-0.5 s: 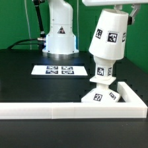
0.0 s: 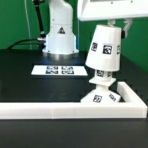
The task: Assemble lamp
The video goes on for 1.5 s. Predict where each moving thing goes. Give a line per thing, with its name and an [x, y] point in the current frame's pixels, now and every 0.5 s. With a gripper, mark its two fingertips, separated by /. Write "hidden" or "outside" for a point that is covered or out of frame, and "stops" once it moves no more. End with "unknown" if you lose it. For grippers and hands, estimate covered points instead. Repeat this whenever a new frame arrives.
white lamp shade: [105, 48] [104, 58] [100, 60] [98, 61]
white lamp base: [101, 94] [100, 94] [97, 94] [95, 94]
gripper: [119, 38]/[121, 38] [118, 47]/[120, 47] [118, 48]/[120, 48] [109, 46]/[127, 45]

